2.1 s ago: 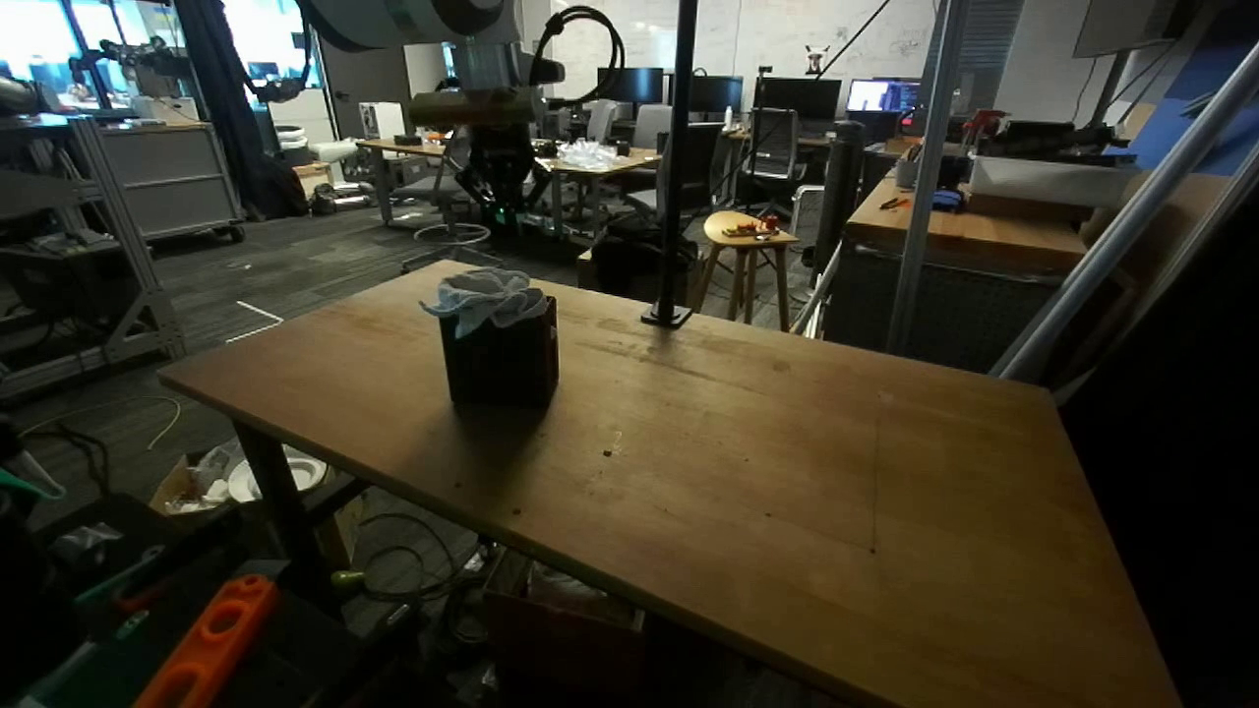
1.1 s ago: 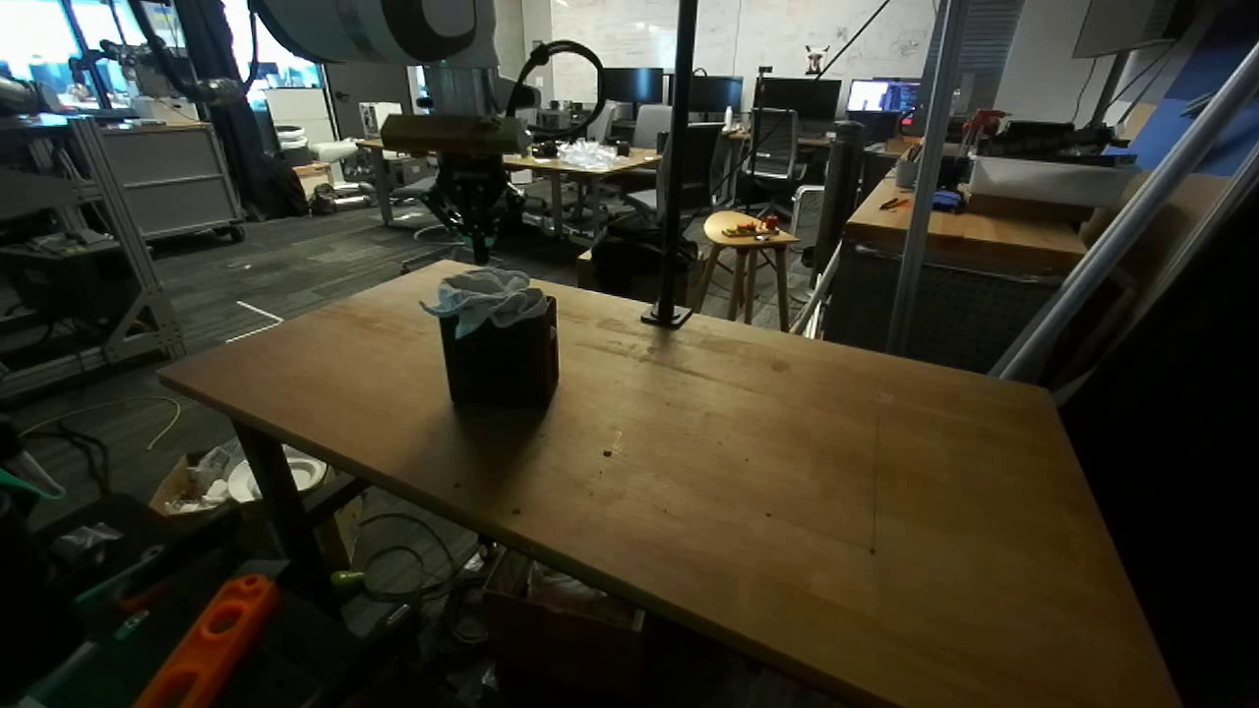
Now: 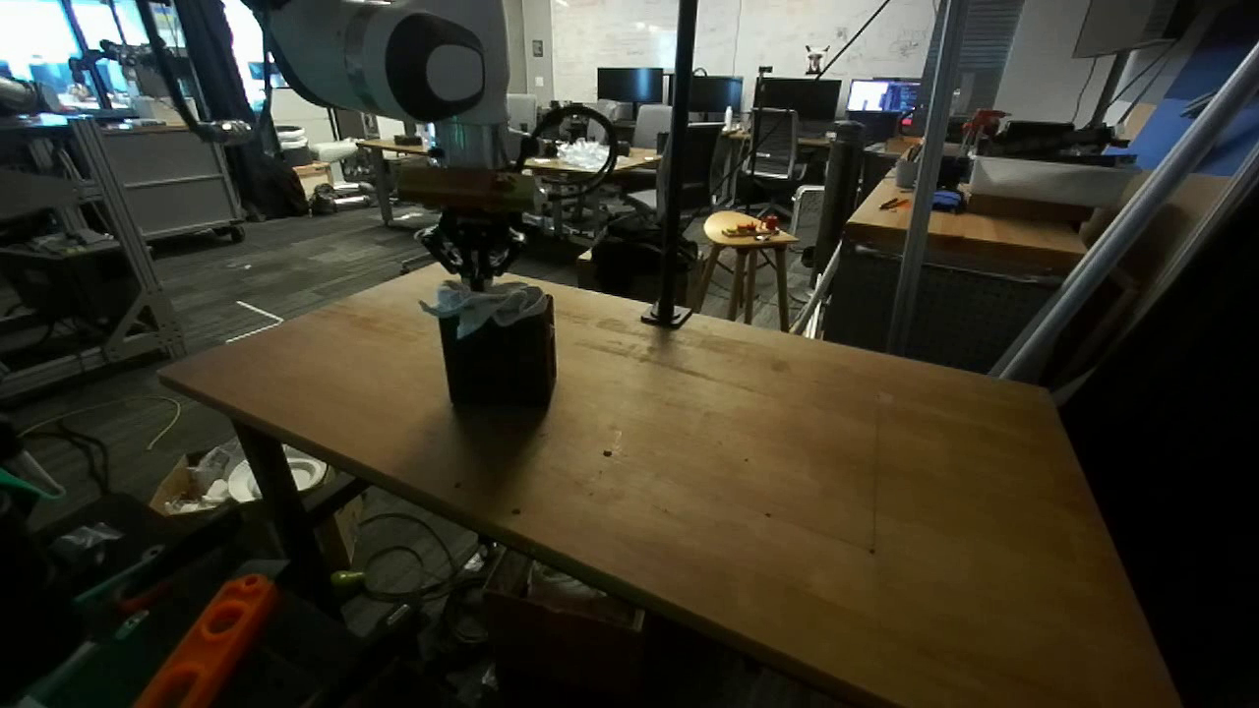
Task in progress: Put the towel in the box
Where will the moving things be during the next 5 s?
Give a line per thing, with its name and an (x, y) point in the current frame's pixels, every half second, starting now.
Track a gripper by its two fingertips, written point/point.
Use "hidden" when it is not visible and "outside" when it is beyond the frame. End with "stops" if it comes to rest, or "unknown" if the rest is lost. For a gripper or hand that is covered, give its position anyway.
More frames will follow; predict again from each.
light blue towel: (488, 311) (461, 311) (442, 312) (431, 312) stops
black perforated box: (498, 352) (473, 349) (452, 348) (441, 348) stops
gripper: (480, 303)/(477, 303) (451, 322)/(448, 322) (428, 333)/(424, 333) (417, 335)/(414, 334) (425, 308)/(422, 307) (441, 262)/(436, 261) (426, 276)/(413, 273) (435, 291)/(405, 280) (432, 308)/(405, 297) (424, 306)/(416, 303) (427, 293)/(422, 292)

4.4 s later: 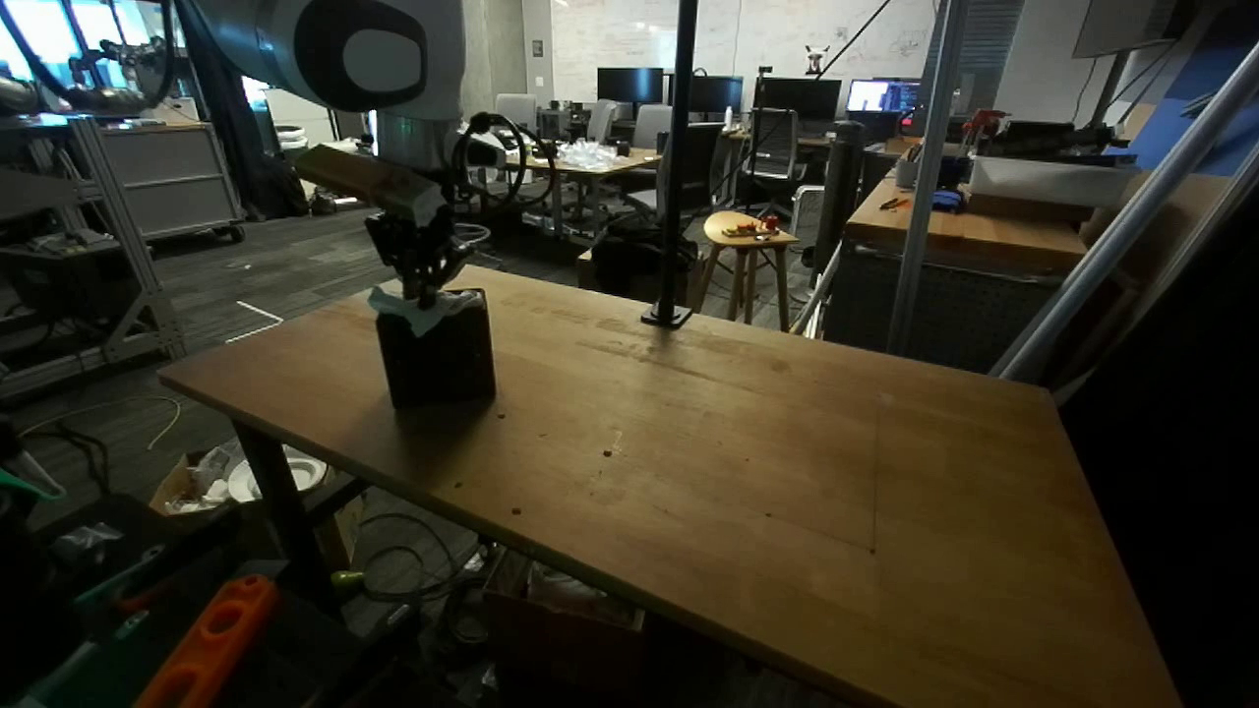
gripper: (427, 308)/(412, 302) (425, 297)/(421, 296) (431, 278)/(427, 277) (445, 262)/(440, 262) (451, 262)/(446, 261) (455, 266)/(451, 266) (450, 275)/(446, 275) (441, 291)/(436, 290) (434, 298)/(430, 298) (430, 308)/(426, 308) (433, 315)/(429, 315)

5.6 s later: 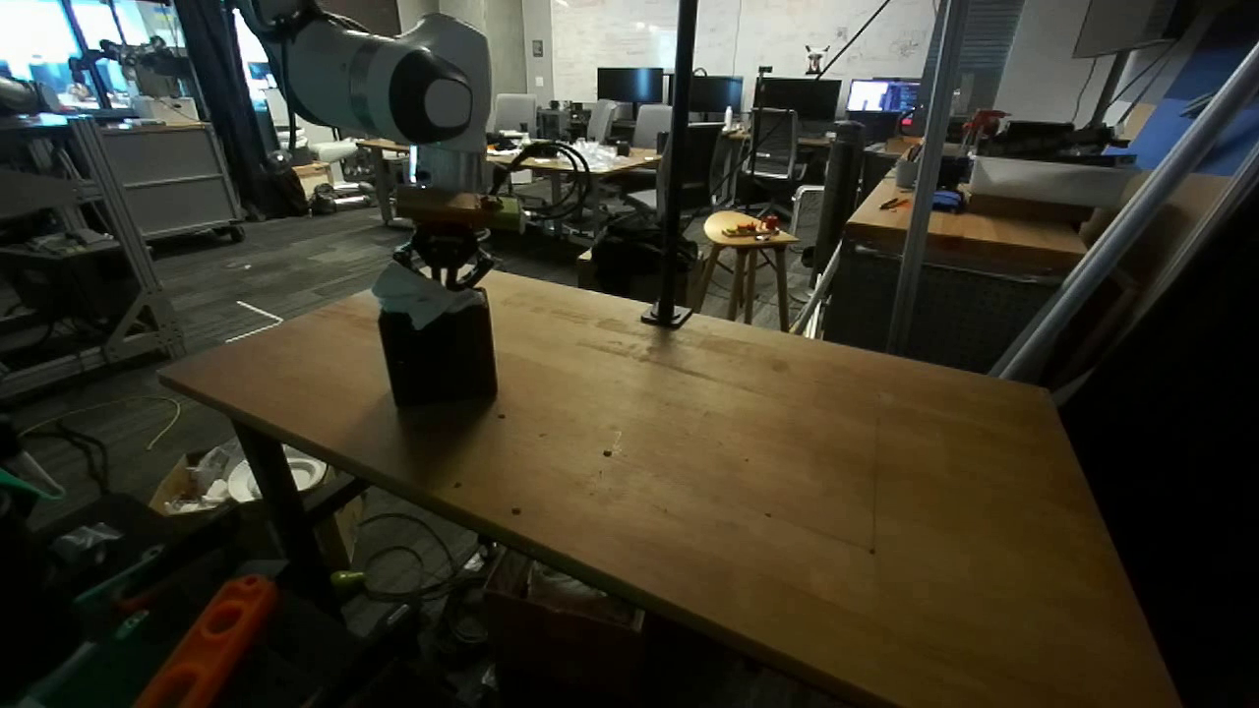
gripper: (444, 318)/(439, 318) (446, 313)/(440, 313) (477, 272)/(467, 272) (467, 294)/(448, 287) (458, 319)/(424, 297) (445, 314)/(432, 303) (441, 307)/(436, 304) (434, 301)/(430, 299) (432, 272)/(427, 271) stops

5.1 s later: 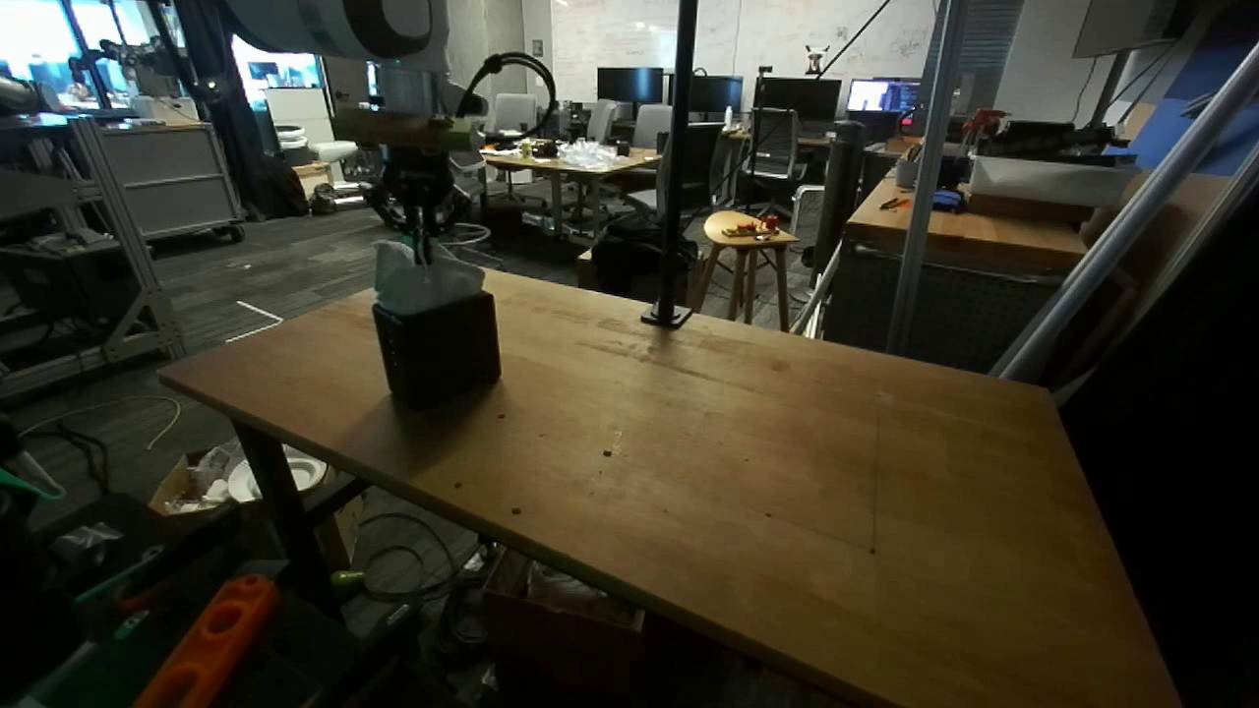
light blue towel: (423, 283) (420, 286) (419, 289) (419, 293) (419, 297) (418, 304) (418, 314) stops
gripper: (428, 264)/(423, 264) (419, 272)/(414, 273) (414, 286)/(408, 286) (412, 292)/(407, 293) (414, 298)/(408, 299) (420, 306)/(415, 307) (426, 328)/(421, 329) (426, 340)/(421, 340) (430, 338)/(421, 339) (454, 312)/(407, 314) (462, 285)/(402, 286)

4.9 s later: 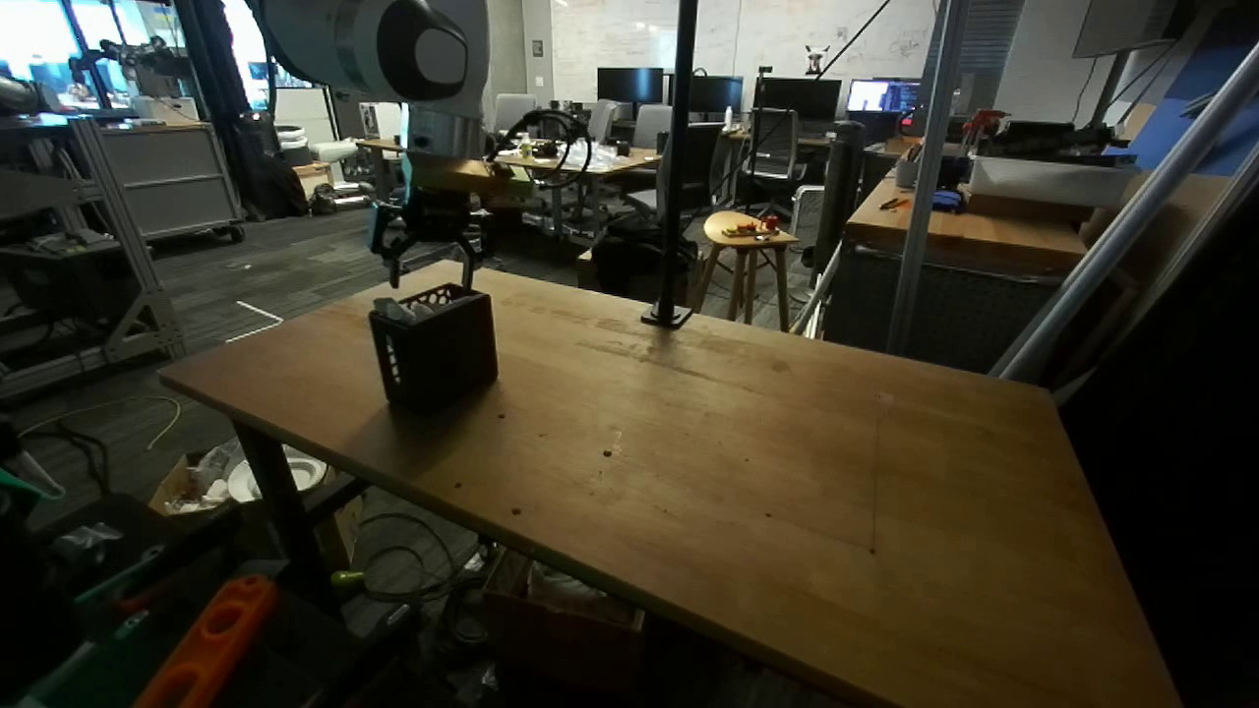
gripper: (464, 288)/(398, 288) (447, 287)/(415, 287) (422, 296)/(420, 296) (417, 304)/(415, 304) (417, 303)/(414, 303) (412, 304)/(410, 304) (410, 303)/(407, 303) (407, 306)/(405, 306) (395, 316)/(393, 315) (397, 322)/(394, 322) (403, 323)/(401, 323)

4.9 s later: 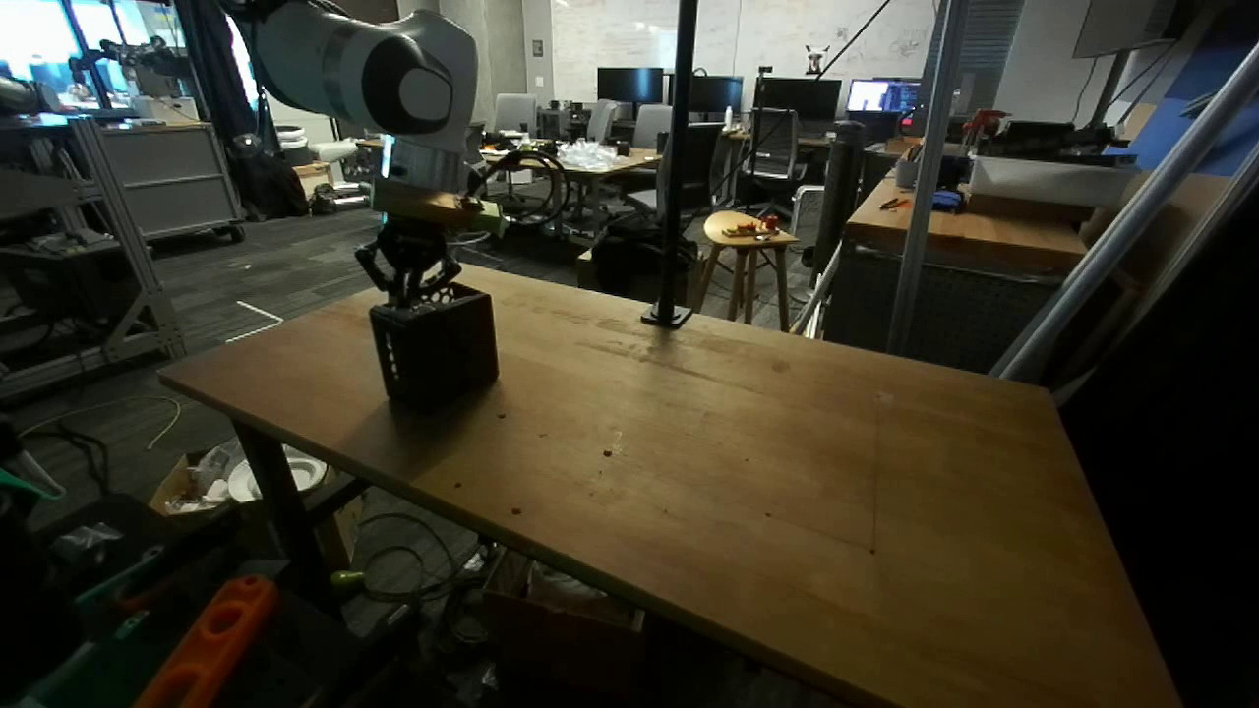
gripper: (401, 323)/(399, 323) (406, 325)/(403, 325) (405, 331)/(402, 331) (411, 337)/(407, 337) (422, 354)/(419, 354) (424, 363)/(421, 363) (433, 353)/(430, 353) (459, 290)/(456, 290) (459, 279)/(457, 279) (465, 288)/(462, 288) (457, 303)/(455, 303)

